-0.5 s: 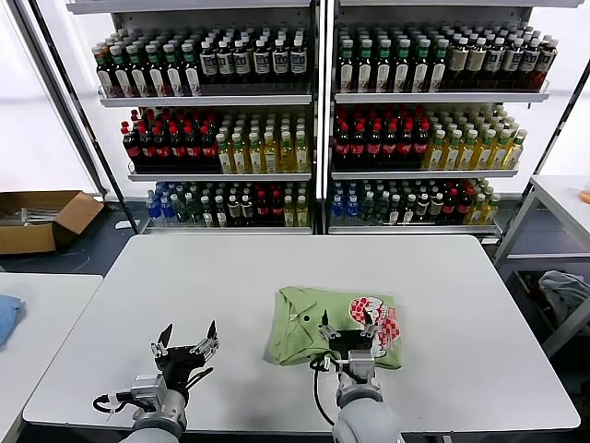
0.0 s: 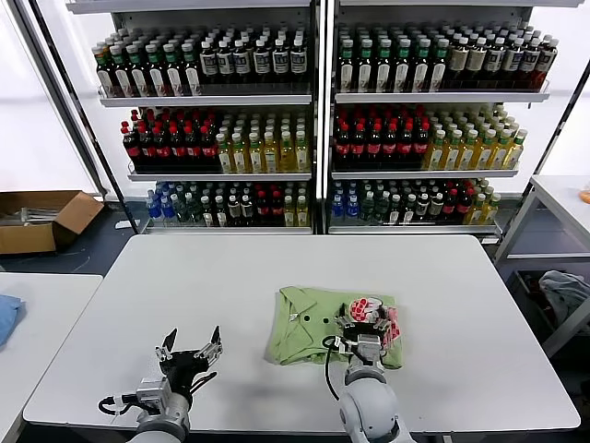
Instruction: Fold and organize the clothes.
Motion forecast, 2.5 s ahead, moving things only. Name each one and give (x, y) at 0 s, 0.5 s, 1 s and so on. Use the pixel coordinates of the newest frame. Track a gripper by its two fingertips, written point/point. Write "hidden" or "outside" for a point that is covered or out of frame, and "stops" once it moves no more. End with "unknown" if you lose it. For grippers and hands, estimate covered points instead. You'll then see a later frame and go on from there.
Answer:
robot's left gripper: (177, 330)/(217, 327) (178, 331)/(218, 329) (178, 331)/(218, 328) (171, 320)/(211, 315) (168, 308)/(209, 304) (160, 304)/(202, 300)
robot's right gripper: (378, 306)/(344, 304) (384, 311)/(350, 306) (383, 314)/(350, 305) (402, 297)/(364, 293) (449, 312)/(407, 310) (452, 318)/(409, 316)

